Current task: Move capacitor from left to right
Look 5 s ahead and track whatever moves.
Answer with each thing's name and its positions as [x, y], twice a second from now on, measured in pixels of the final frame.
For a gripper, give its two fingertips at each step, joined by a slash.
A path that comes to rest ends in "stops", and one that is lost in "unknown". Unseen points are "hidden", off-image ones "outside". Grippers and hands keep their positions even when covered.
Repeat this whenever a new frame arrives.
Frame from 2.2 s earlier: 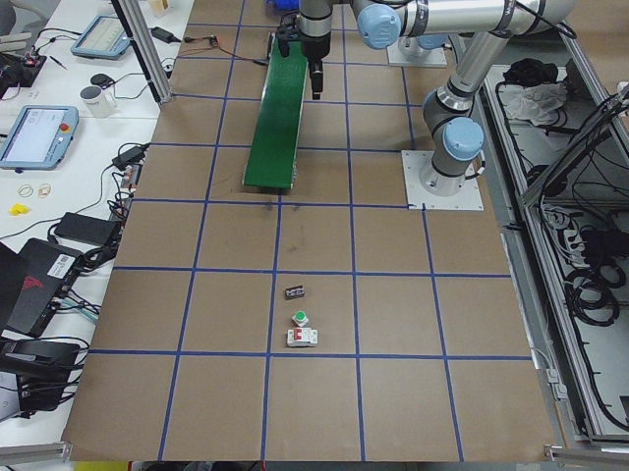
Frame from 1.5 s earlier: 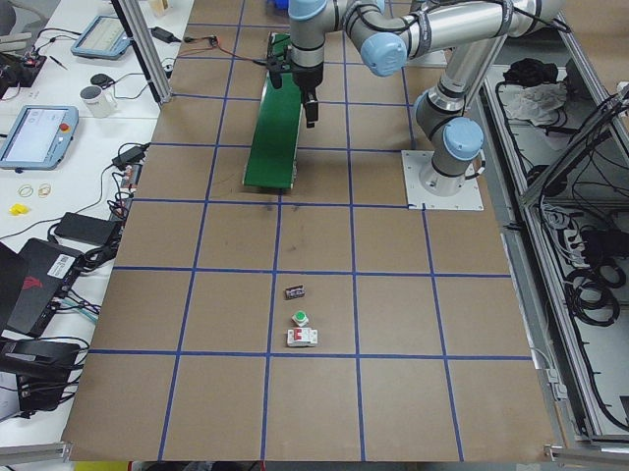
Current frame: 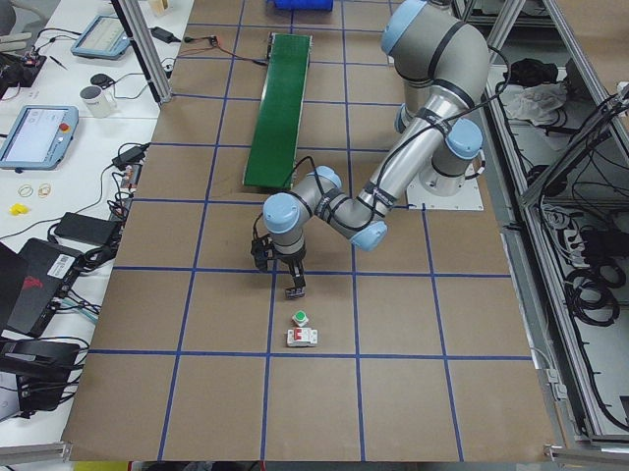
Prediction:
dark brown cylindrical capacitor: [295, 292] [295, 292] [295, 292] [296, 292] [286, 262] [267, 204] [260, 174] [262, 170] [264, 165] [268, 155] [272, 141]
robot's left gripper: [301, 281]/[294, 255] [305, 292]/[299, 266] [307, 300]/[302, 277] [305, 296]/[302, 285] [300, 285]/[298, 276] [271, 213]/[273, 205] [266, 170]/[270, 163] [272, 174]/[275, 166] [273, 175]/[276, 167] [274, 154]/[282, 135] [278, 146]/[284, 129]

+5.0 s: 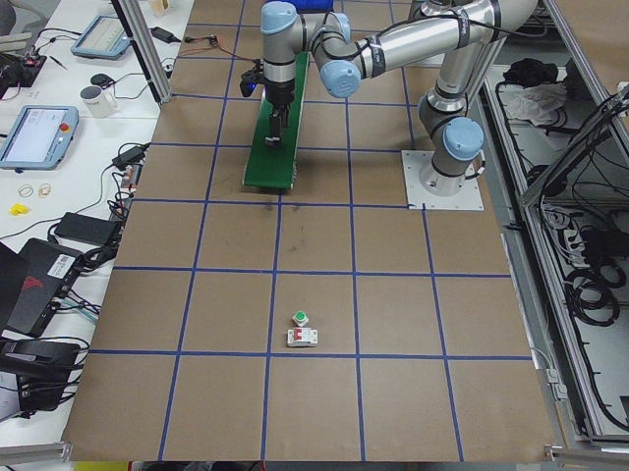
dark brown cylindrical capacitor: [272, 141] [273, 135] [274, 127] [276, 118] [277, 112] hidden hidden hidden hidden hidden hidden
robot's left gripper: [278, 146]/[284, 129] [280, 148]/[284, 131] [280, 148]/[283, 131] [280, 148]/[284, 131] [280, 148]/[284, 131] [280, 148]/[284, 132] [280, 148]/[284, 131] [284, 146]/[288, 128] [294, 138]/[292, 119] [307, 121]/[301, 100] [314, 116]/[308, 95]
robot's right gripper: outside outside outside outside outside outside outside outside [303, 2]/outside [301, 27]/[304, 11] [299, 36]/[301, 22]

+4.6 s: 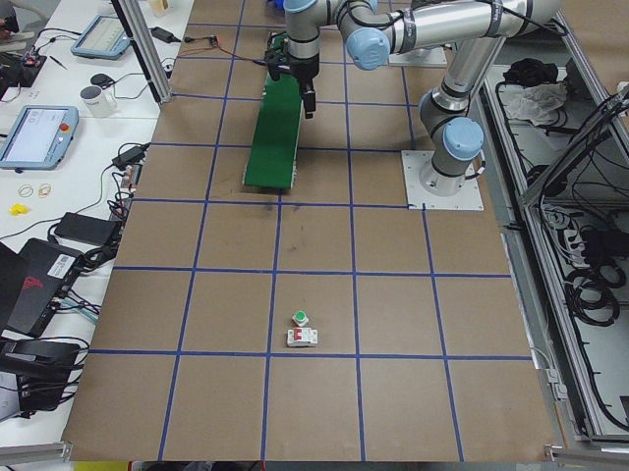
robot's right gripper: [301, 29]/[303, 14] [298, 39]/[301, 26] [296, 52]/[300, 40] [290, 55]/[296, 44] [290, 46]/[292, 42] [289, 27]/[290, 23] outside outside outside outside outside

